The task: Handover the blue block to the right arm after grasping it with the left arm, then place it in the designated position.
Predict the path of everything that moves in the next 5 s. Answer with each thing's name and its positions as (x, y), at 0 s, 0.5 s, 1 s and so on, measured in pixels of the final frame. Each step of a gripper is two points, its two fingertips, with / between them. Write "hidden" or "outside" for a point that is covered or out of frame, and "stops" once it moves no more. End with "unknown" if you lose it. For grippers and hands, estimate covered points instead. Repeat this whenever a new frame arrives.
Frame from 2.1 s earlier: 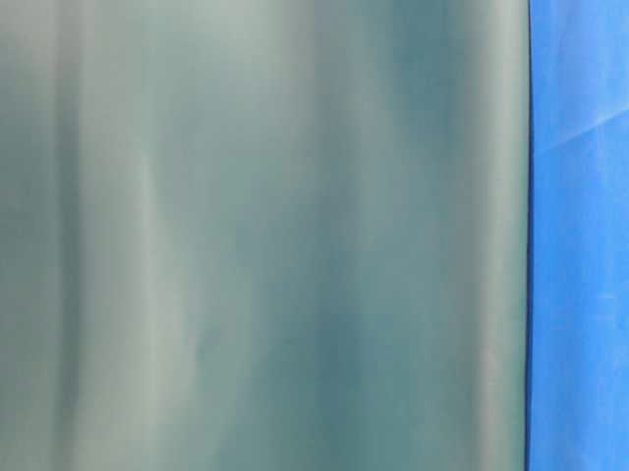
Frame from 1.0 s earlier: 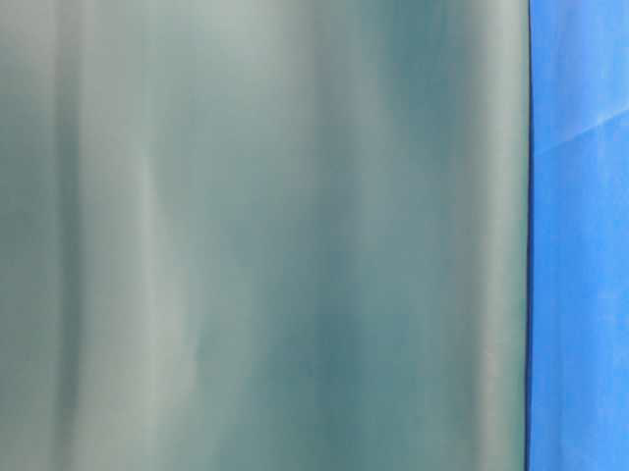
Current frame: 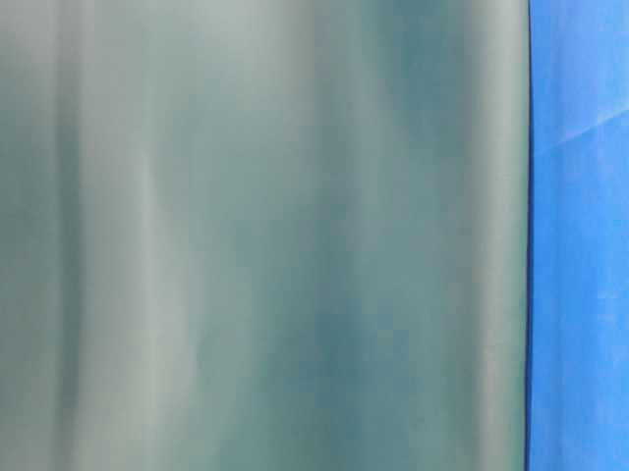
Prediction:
left gripper: outside (134, 443)/(147, 445) (126, 241)/(169, 245) (243, 205)/(261, 210) (329, 244)/(325, 236) (366, 260)/(357, 247) (370, 262)/(362, 248) (372, 264)/(363, 250) (372, 265)/(363, 250) (499, 272)/(486, 261) (627, 308)/(623, 292)

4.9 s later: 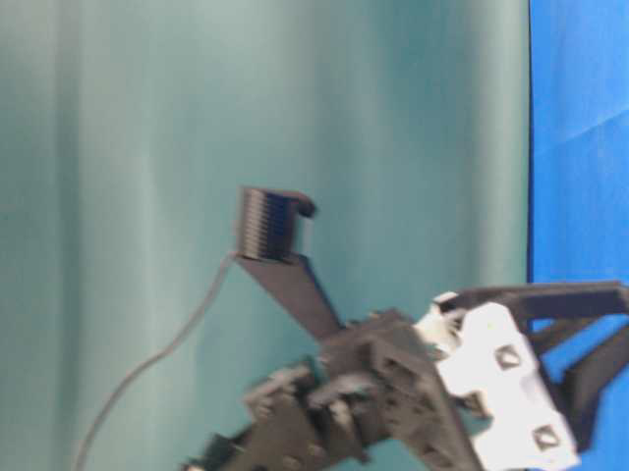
blue block: hidden hidden hidden hidden hidden (521, 306) (449, 308) (377, 309) (305, 311) (266, 295) (226, 280)
left gripper: (627, 305)/(621, 290) (627, 316)/(627, 299) (627, 311)/(627, 294) (613, 311)/(606, 296) (597, 310)/(584, 297) (580, 310)/(561, 298) (504, 310)/(488, 298) (428, 310)/(415, 297) (351, 310)/(342, 296) (303, 280)/(306, 277) (253, 252)/(268, 259)

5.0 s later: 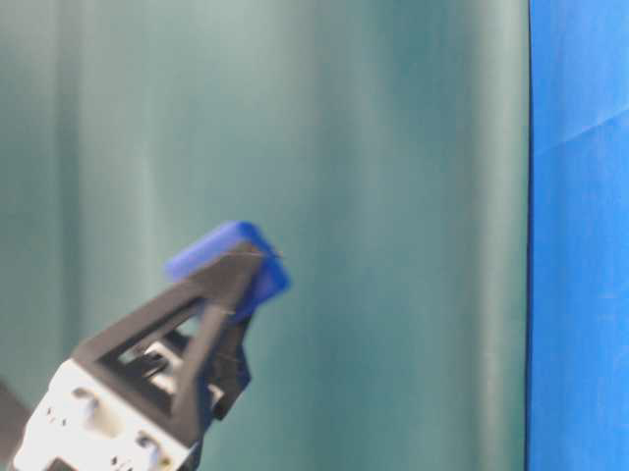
blue block: (228, 279) (118, 334) (97, 344) (94, 346) (94, 346) (97, 350) (96, 351) (95, 352) (94, 353) (95, 354) (99, 355)
left gripper: (255, 251)/(270, 258) (121, 304)/(159, 297) (95, 314)/(140, 307) (92, 314)/(137, 307) (92, 314)/(137, 307) (95, 318)/(139, 311) (94, 320)/(138, 312) (94, 321)/(137, 314) (95, 323)/(136, 316) (98, 324)/(137, 318) (102, 324)/(140, 319)
right gripper: outside outside outside outside outside outside (180, 35)/(69, 55) (173, 156)/(55, 173) (164, 308)/(38, 322) (163, 370)/(36, 381) (167, 373)/(44, 381)

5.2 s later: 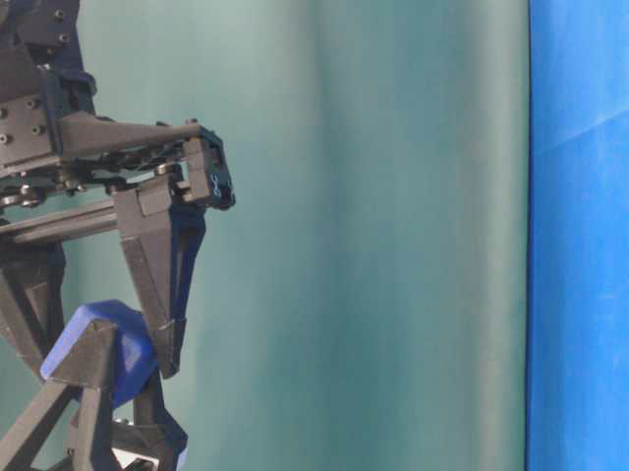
blue block: (100, 355) (108, 354) (104, 332) (84, 240) (76, 202) (76, 173) (90, 158) (94, 157) (100, 155) (154, 137) (206, 120)
left gripper: (104, 324)/(141, 319) (96, 331)/(152, 316) (97, 343)/(153, 326) (98, 389)/(153, 364) (85, 401)/(142, 373) (78, 408)/(136, 379) stops
right gripper: (169, 375)/(47, 381) (176, 370)/(54, 375) (171, 347)/(53, 356) (147, 256)/(44, 273) (128, 219)/(31, 219) (110, 193)/(39, 181) (94, 182)/(75, 170) (99, 181)/(79, 169) (105, 180)/(87, 168) (168, 159)/(146, 150) (226, 140)/(202, 133)

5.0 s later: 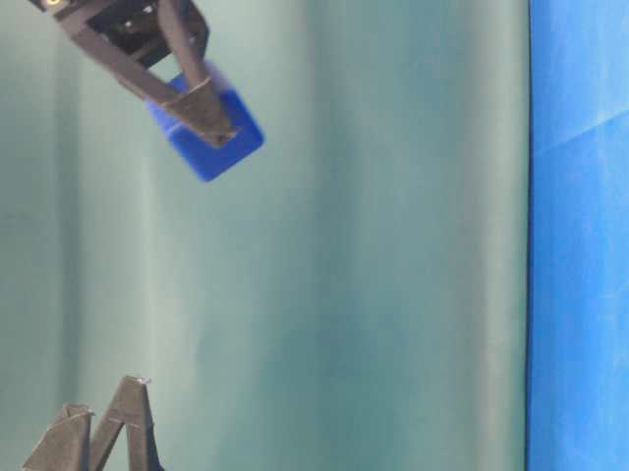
blue block: (205, 121) (211, 113) (214, 113) (363, 179) (553, 263) (627, 285) (627, 302) (627, 303) hidden hidden hidden
right gripper: (226, 140)/(201, 133) (233, 133)/(207, 127) (236, 132)/(210, 127) (408, 193)/(371, 186) (612, 283)/(570, 273) (627, 301)/(627, 292) (627, 310)/(627, 302) (621, 310)/(620, 302) (587, 304)/(577, 294) (553, 298)/(535, 287) (424, 242)/(416, 234)

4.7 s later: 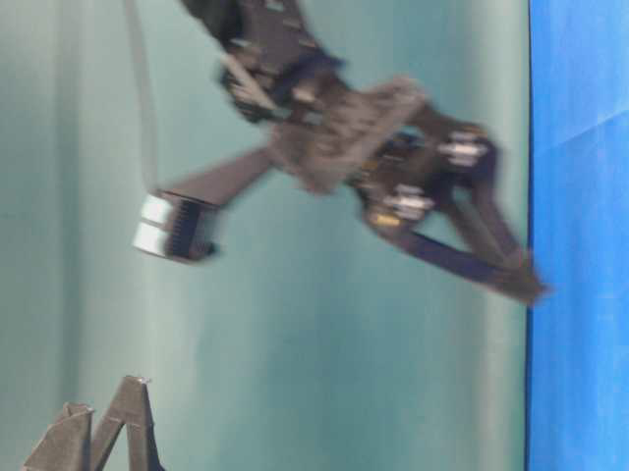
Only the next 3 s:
right gripper: (541, 295)/(519, 284) (342, 204)/(344, 199) (166, 109)/(191, 112) (156, 92)/(179, 99) (139, 91)/(164, 106) stops

